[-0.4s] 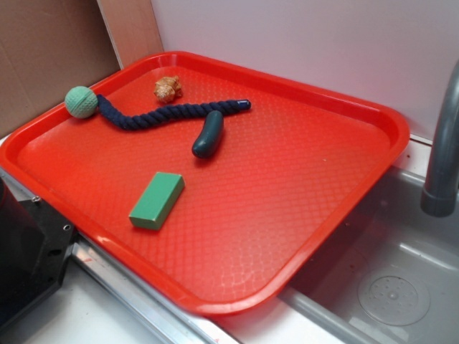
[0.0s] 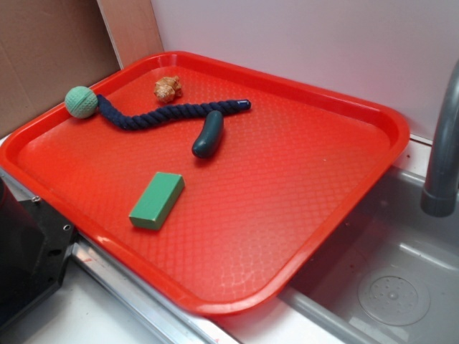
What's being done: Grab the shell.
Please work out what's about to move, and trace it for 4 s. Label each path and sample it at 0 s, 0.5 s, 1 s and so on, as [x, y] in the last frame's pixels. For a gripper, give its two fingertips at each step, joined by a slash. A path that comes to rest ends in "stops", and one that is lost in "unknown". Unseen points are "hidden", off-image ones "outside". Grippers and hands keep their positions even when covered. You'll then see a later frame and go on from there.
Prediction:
orange-brown seashell: [168, 89] [168, 89] [168, 89] [170, 88] [173, 86] [176, 85] [164, 61] [146, 31] [136, 13]
robot's right gripper: outside outside [67, 21]/[121, 12] [104, 52]/[154, 42] [140, 85]/[186, 79] [173, 97]/[214, 93] [173, 94]/[206, 90] [158, 55]/[193, 51] [134, 25]/[168, 23]

